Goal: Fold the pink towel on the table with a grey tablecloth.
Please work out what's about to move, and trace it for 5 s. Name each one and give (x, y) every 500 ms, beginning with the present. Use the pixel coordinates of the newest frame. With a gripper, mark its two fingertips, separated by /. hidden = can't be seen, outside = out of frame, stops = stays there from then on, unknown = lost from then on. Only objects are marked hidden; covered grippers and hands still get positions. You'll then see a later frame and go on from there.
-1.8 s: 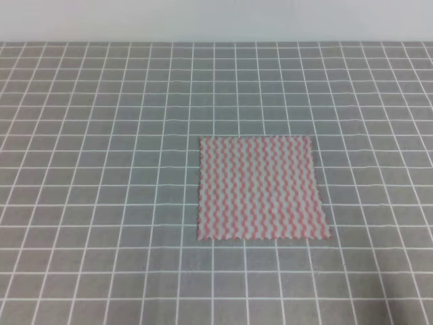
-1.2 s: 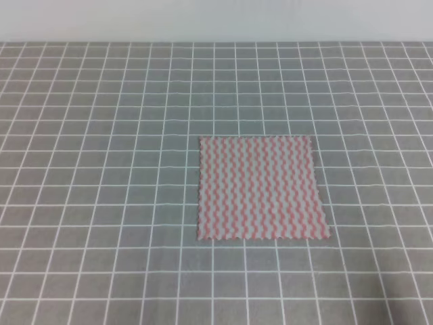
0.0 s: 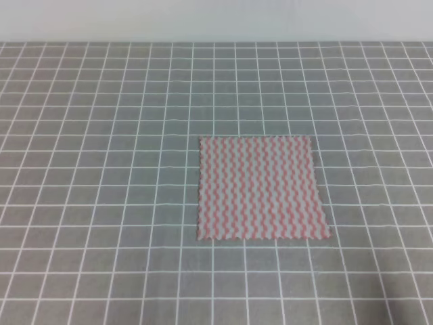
left gripper: outside outside outside outside outside outside outside outside (118, 173)/(102, 145) (127, 177)/(111, 152) (132, 182)/(115, 159)
right gripper: outside outside outside outside outside outside outside outside (357, 210)/(372, 206) (319, 209)/(334, 224) (311, 207)/(322, 225)

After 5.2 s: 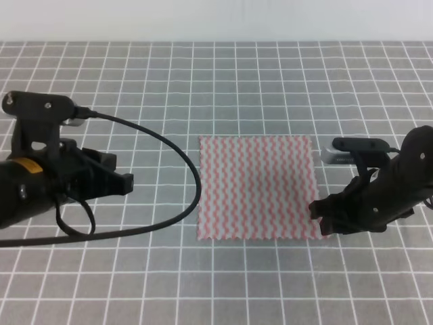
pink zigzag towel: (260, 188) (260, 188) (260, 188) (258, 188) (255, 186) (252, 183) (253, 178) (254, 175) (254, 173) (254, 173) (256, 170)
left gripper: (133, 183)/(116, 161) (133, 181)/(116, 160) (133, 181)/(116, 160) (132, 183)/(114, 157) (147, 202)/(143, 173) (194, 246)/(202, 222) (208, 238)/(208, 223) (221, 239)/(219, 228) (226, 224)/(223, 216) (223, 223)/(221, 216) (224, 203)/(222, 197)
right gripper: (310, 210)/(322, 229) (307, 212)/(319, 230) (300, 209)/(310, 230) (296, 197)/(311, 215) (292, 181)/(306, 200) (290, 169)/(304, 186) (290, 160)/(304, 174) (289, 151)/(303, 165) (294, 149)/(308, 163) (294, 152)/(309, 167) (295, 153)/(310, 168)

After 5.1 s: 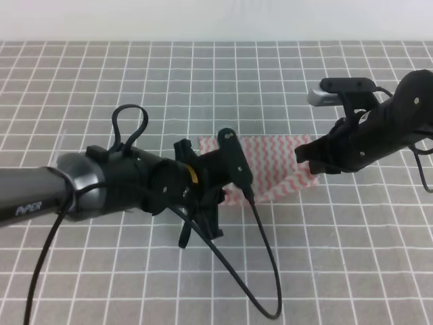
pink zigzag towel: (256, 169) (257, 170) (258, 167) (259, 164) (259, 163) (259, 160) (259, 159) (258, 158) stops
left gripper: (224, 198)/(223, 193) (225, 192)/(223, 187) (221, 179)/(220, 174) (220, 169)/(219, 164) (223, 167)/(221, 161) (221, 156)/(219, 150) (221, 152)/(219, 147) (219, 149)/(217, 143) (217, 144)/(215, 139) (215, 139)/(213, 135) (217, 145)/(214, 140)
right gripper: (296, 154)/(311, 168) (298, 160)/(313, 174) (298, 156)/(314, 168) (296, 157)/(312, 168) (294, 154)/(311, 164) (293, 147)/(310, 155) (292, 146)/(309, 152) (290, 145)/(308, 152) (289, 145)/(306, 152) (287, 144)/(304, 152) (287, 137)/(304, 145)

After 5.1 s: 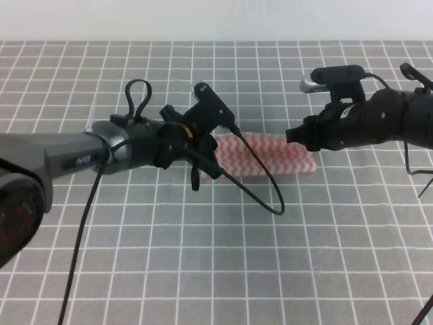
left gripper: (217, 146)/(214, 141) (214, 152)/(207, 127) (216, 148)/(206, 128) (227, 164)/(218, 151) (230, 160)/(221, 146) (233, 151)/(225, 140) (231, 170)/(226, 165) stops
right gripper: (287, 135)/(304, 144) (296, 130)/(310, 142) (304, 132)/(311, 147) (298, 134)/(304, 150) (298, 135)/(303, 152) (298, 139)/(302, 156) (296, 144)/(300, 161) (295, 143)/(300, 159) (295, 142)/(301, 159) (295, 143)/(302, 161) (294, 142)/(305, 160)

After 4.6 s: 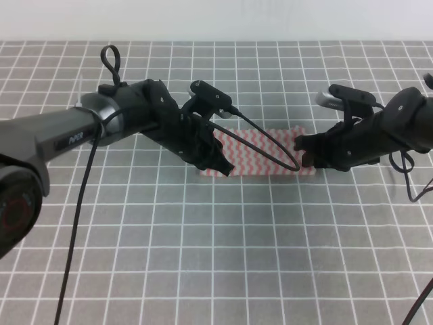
pink zigzag towel: (256, 152) (256, 152) (249, 152) (243, 151) (237, 150) (230, 151) (227, 149) (225, 149) (222, 153) stops
left gripper: (232, 170)/(227, 165) (232, 170)/(227, 165) (232, 169)/(227, 164) (231, 164)/(225, 159) (215, 139)/(210, 134) (187, 114)/(182, 109) (177, 108)/(173, 104) (177, 109)/(173, 105) (177, 110)/(173, 105) (178, 110)/(173, 105) (200, 128)/(196, 123)
right gripper: (295, 143)/(302, 161) (294, 142)/(305, 160) (278, 130)/(285, 146) (264, 119)/(268, 134) (259, 112)/(259, 127) (234, 112)/(231, 126) (218, 104)/(215, 118) (208, 114)/(210, 119) (193, 142)/(203, 130) (204, 141)/(210, 128) (217, 125)/(221, 114)

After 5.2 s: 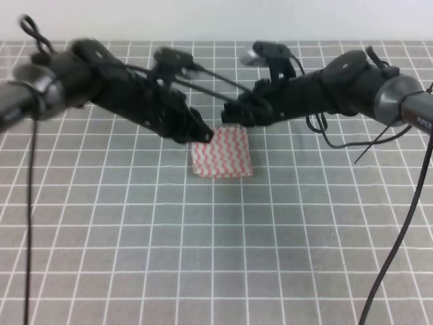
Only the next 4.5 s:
left gripper: (212, 137)/(207, 133) (217, 156)/(213, 152) (221, 146)/(216, 141) (219, 162)/(215, 157) (185, 136)/(181, 122) (141, 99)/(138, 73) (98, 62)/(95, 24) outside outside outside
right gripper: (222, 117)/(226, 107) (234, 139)/(239, 154) (235, 133)/(236, 152) (235, 149)/(237, 170) (269, 121)/(269, 128) (313, 83)/(307, 71) (356, 45)/(346, 15) outside outside outside

